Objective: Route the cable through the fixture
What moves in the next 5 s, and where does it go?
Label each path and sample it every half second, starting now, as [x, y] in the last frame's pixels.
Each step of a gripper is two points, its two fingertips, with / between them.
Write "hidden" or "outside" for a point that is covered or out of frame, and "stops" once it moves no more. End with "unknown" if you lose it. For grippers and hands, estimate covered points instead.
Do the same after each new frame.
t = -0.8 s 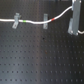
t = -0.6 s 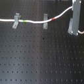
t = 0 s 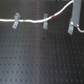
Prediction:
white cable with colored bands: [51, 17] [50, 24] [49, 13] [51, 11] [51, 15] [50, 20] [51, 17] [50, 17] [51, 18] [48, 20] [46, 20]
robot gripper: [75, 3]/[74, 1] [67, 8]/[67, 5] outside [68, 0]/[68, 0] [68, 4]/[68, 3] [68, 8]/[68, 6] [70, 8]/[70, 5] [72, 7]/[71, 5] [70, 5]/[69, 2] [64, 12]/[64, 9] [62, 19]/[62, 16]

